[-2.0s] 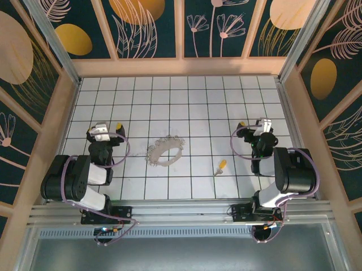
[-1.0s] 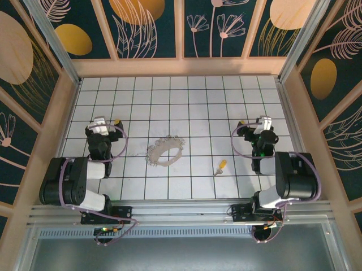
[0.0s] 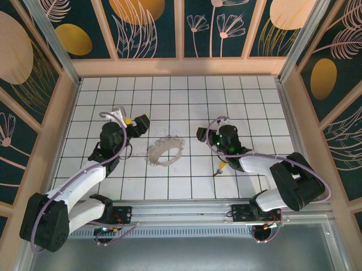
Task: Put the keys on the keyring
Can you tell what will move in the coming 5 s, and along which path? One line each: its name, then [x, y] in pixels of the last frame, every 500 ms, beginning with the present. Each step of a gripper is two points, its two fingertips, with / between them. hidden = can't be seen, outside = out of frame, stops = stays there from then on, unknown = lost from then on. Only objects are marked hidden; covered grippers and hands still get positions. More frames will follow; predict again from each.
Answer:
robot's left gripper: [131, 119]/[146, 115] [153, 143]/[167, 141] [158, 148]/[172, 146] [158, 146]/[173, 145] [151, 135]/[167, 134] [154, 126]/[170, 126] [149, 141]/[165, 140] [152, 147]/[167, 145] [152, 142]/[168, 141] [153, 137]/[169, 137] [153, 129]/[167, 129]
robot's right gripper: [201, 129]/[215, 131] [199, 136]/[213, 137] [196, 139]/[207, 140] [187, 150]/[196, 149] [181, 150]/[189, 150] [178, 151]/[185, 151] [176, 151]/[183, 151] [176, 151]/[183, 151] [177, 149]/[183, 149] stops

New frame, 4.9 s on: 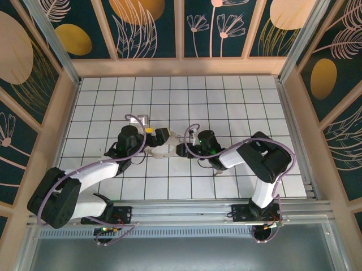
robot's left gripper: [153, 129]/[168, 129] [152, 130]/[167, 130] [152, 133]/[167, 133] [152, 133]/[167, 132] [152, 133]/[167, 132] [146, 132]/[162, 130] stops
robot's right gripper: [176, 148]/[182, 148] [175, 147]/[181, 147] [174, 145]/[180, 145] [172, 146]/[177, 146] [173, 144]/[179, 144] [175, 147]/[180, 145] [173, 147]/[177, 146] stops

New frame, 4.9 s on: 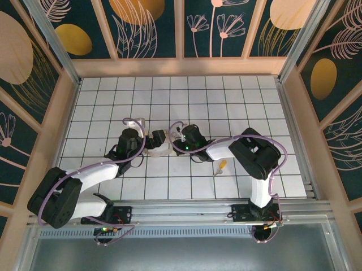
large metal loop with keyrings: [161, 143] [161, 143] [183, 135] [193, 131] [191, 129] [189, 127] [191, 129] [189, 130] [187, 133] [189, 139] [188, 140]
robot's left gripper: [147, 133]/[163, 131] [147, 133]/[163, 131] [153, 111]/[167, 111] [165, 103]/[174, 106] [173, 104]/[178, 107] [181, 109]/[182, 112] [183, 111]/[185, 114] [188, 111]/[189, 112] [189, 111]/[189, 111] [189, 120]/[190, 121] [189, 122]/[189, 122]
robot's right gripper: [175, 144]/[176, 144] [175, 145]/[175, 144] [180, 117]/[180, 117] [190, 112]/[190, 112] [190, 112]/[190, 112] [189, 113]/[189, 113] [189, 113]/[189, 113] [189, 113]/[189, 113] [189, 113]/[189, 113] [190, 122]/[190, 122] [190, 124]/[190, 124]

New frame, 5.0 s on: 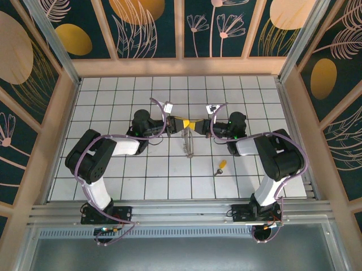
large metal loop with keyrings: [188, 140] [191, 139] [193, 141] [194, 143] [195, 145] [195, 146] [192, 148] [190, 148] [188, 143] stops
robot's left gripper: [189, 122]/[189, 122] [189, 123]/[189, 123] [190, 125]/[190, 125] [191, 126]/[191, 126] [191, 127]/[191, 127] [191, 127]/[191, 127] [191, 128]/[191, 128] [190, 125]/[191, 126] [183, 122]/[186, 125] [186, 129]/[188, 131] [189, 127]/[191, 129]
robot's right gripper: [190, 124]/[190, 124] [190, 125]/[190, 124] [191, 126]/[192, 126] [193, 126]/[194, 125] [193, 126]/[194, 125] [193, 129]/[194, 128] [193, 130]/[193, 130] [193, 130]/[193, 130] [194, 127]/[194, 127] stops

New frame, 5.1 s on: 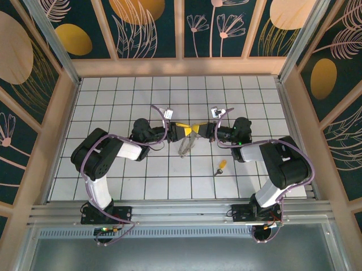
large metal loop with keyrings: [188, 142] [189, 143] [191, 140] [194, 130] [194, 129] [193, 129] [195, 128] [195, 123] [196, 119] [189, 119] [189, 119]
robot's left gripper: [190, 128]/[191, 130] [191, 129]/[191, 130] [192, 129]/[192, 129] [193, 113]/[193, 113] [196, 112]/[196, 113] [196, 115]/[196, 115] [197, 115]/[197, 115] [194, 109]/[196, 112] [182, 101]/[186, 105] [185, 104]/[186, 108] [186, 105]/[187, 108]
robot's right gripper: [194, 126]/[194, 126] [193, 126]/[193, 126] [196, 123]/[198, 122] [206, 116]/[207, 113] [204, 116]/[205, 112] [201, 115]/[202, 111] [199, 115]/[199, 113] [198, 112]/[198, 112] [200, 104]/[200, 104] [195, 103]/[195, 103] [193, 104]/[193, 104]

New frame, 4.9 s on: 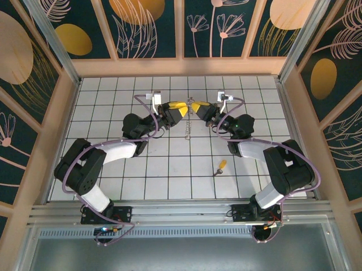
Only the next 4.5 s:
large metal loop with keyrings: [189, 119] [188, 120] [189, 120] [193, 119] [198, 121] [201, 123] [202, 126] [200, 127] [197, 121] [194, 115]
robot's left gripper: [186, 105]/[187, 108] [188, 105]/[189, 107] [189, 105]/[189, 106] [191, 104]/[191, 104] [200, 104]/[200, 104] [201, 110]/[201, 110] [202, 111]/[202, 111] [201, 111]/[201, 111] [188, 104]/[191, 107] [190, 103]/[191, 103]
robot's right gripper: [193, 104]/[193, 104] [192, 104]/[192, 104] [191, 104]/[191, 104] [196, 104]/[197, 102] [208, 106]/[210, 104] [207, 111]/[209, 109] [206, 111]/[207, 110] [204, 111]/[204, 111] [203, 108]/[203, 108] [202, 98]/[202, 98]

